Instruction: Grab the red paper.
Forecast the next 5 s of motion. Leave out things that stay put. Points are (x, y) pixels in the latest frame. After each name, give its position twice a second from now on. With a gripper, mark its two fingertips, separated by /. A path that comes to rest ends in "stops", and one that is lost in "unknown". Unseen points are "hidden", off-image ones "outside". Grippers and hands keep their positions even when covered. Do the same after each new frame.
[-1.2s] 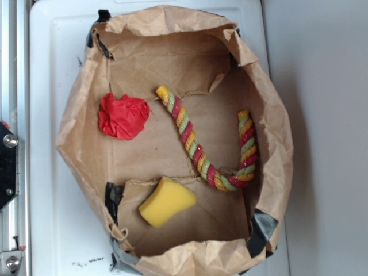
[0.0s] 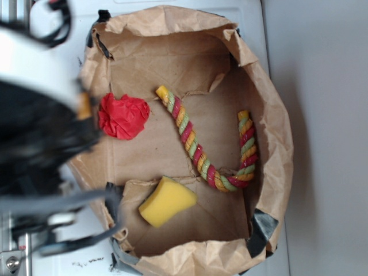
robot's right gripper: (87, 108)/(95, 194) (150, 103)/(161, 183) (175, 130)/(181, 202) (157, 113)/(154, 179) (158, 85)/(155, 145) (169, 60)/(169, 117) (173, 70)/(171, 125) (176, 71)/(172, 125) (169, 75)/(165, 127) (167, 79)/(160, 131) (164, 71)/(159, 124)

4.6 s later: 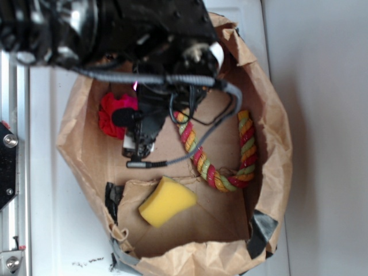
red crumpled paper: (124, 117) (124, 117) (124, 117) (124, 117) (124, 117) (125, 119) (127, 123) (119, 119) (114, 116) (119, 102) (136, 84)
robot's right gripper: (165, 76)/(160, 128) (164, 71)/(159, 124) (164, 72)/(159, 124) (162, 81)/(156, 133) (156, 102)/(146, 152) (157, 114)/(147, 164) (165, 119)/(158, 161) (161, 117)/(156, 153) (156, 103)/(154, 145) (167, 82)/(171, 129) (193, 79)/(197, 130)

